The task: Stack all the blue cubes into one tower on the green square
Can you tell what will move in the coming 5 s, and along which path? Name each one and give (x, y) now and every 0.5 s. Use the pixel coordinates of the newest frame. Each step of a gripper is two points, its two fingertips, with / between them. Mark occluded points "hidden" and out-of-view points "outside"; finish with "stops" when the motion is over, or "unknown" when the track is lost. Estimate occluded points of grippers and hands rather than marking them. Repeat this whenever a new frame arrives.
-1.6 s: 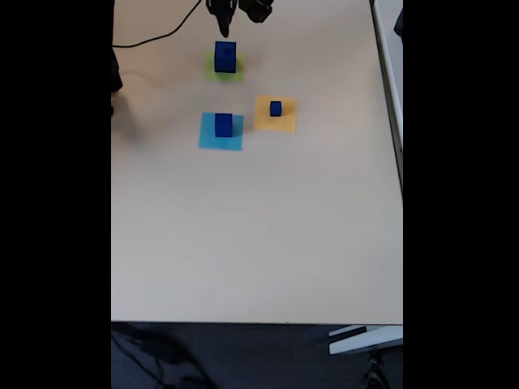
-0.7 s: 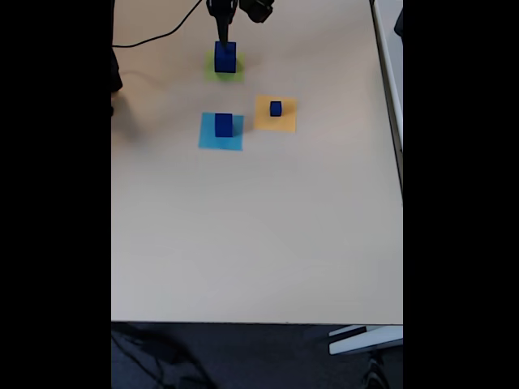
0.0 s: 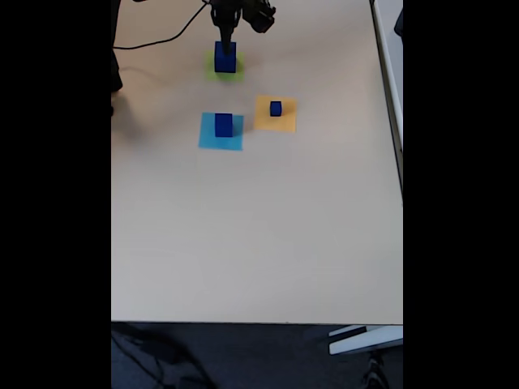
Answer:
tiny blue cube: (228, 52) (228, 52) (228, 52) (228, 52) (228, 52) (228, 52) (228, 52) (227, 53) (232, 57) (238, 62) (244, 68)
gripper: (234, 37)/(229, 58) (232, 47)/(229, 65) (233, 44)/(231, 64) (233, 45)/(230, 66) (233, 46)/(230, 66) (232, 48)/(230, 66) (232, 48)/(230, 61) (231, 49)/(230, 59) (230, 50)/(230, 53) (231, 52)/(230, 53) (243, 63)/(243, 65)

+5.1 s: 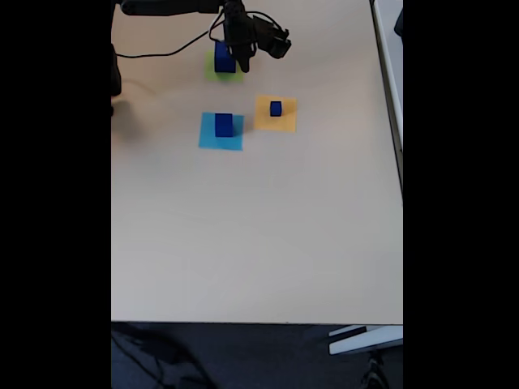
tiny blue cube: (245, 69) (260, 79) (272, 92) (277, 100) (277, 102) stops
gripper: (248, 67)/(248, 69) (266, 74)/(266, 76) (276, 91)/(276, 93) (281, 97)/(281, 99) (282, 98)/(282, 100) (279, 99)/(280, 101) (278, 100)/(279, 102) (278, 100)/(278, 105) (276, 103)/(276, 113) (284, 88)/(285, 100) (276, 36)/(276, 58)

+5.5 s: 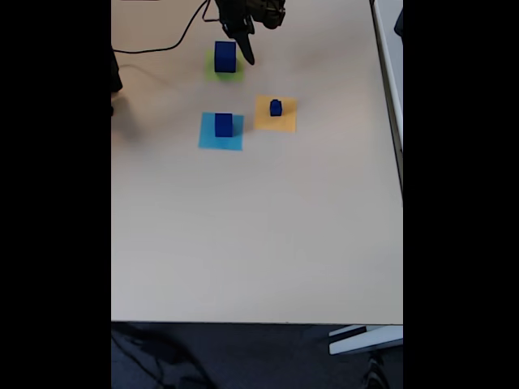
medium blue cube: (224, 125) (224, 125) (224, 125) (224, 125) (224, 125) (224, 123) (224, 121) (233, 102) (240, 57) (238, 30) (229, 37)
gripper: (256, 36)/(257, 64) (260, 41)/(262, 74) (248, 76)/(248, 107) (235, 97)/(236, 126) (230, 112)/(231, 137) (231, 113)/(232, 132) (231, 115)/(232, 125) (236, 106)/(237, 116) (251, 43)/(251, 54) (250, 22)/(251, 34) (238, 32)/(237, 43)

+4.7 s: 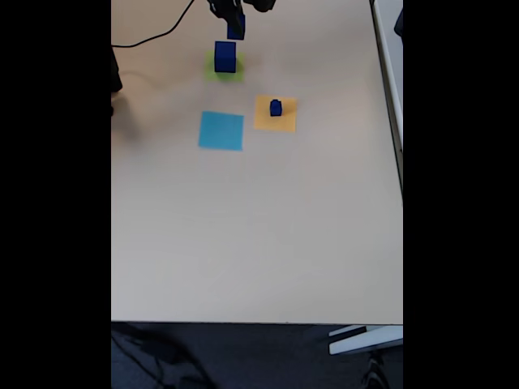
medium blue cube: (236, 27) (227, 41) (227, 41) (228, 38) (228, 40) stops
gripper: (246, 23)/(245, 34) (236, 36)/(234, 47) (237, 34)/(236, 45) (237, 32)/(236, 44) (237, 34)/(237, 45) (235, 37)/(234, 48) (235, 37)/(234, 48) (235, 38)/(234, 49) (235, 38)/(234, 52) (237, 35)/(237, 47) (238, 36)/(238, 48)

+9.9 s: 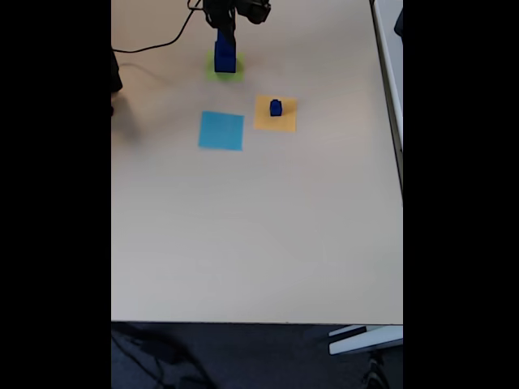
gripper: (237, 33)/(237, 44) (237, 33)/(237, 45) (237, 33)/(237, 46) (268, 10)/(269, 25) (290, 51)/(292, 66) (289, 75)/(291, 88) (285, 80)/(287, 92) (280, 90)/(281, 102) (277, 95)/(279, 106) stops

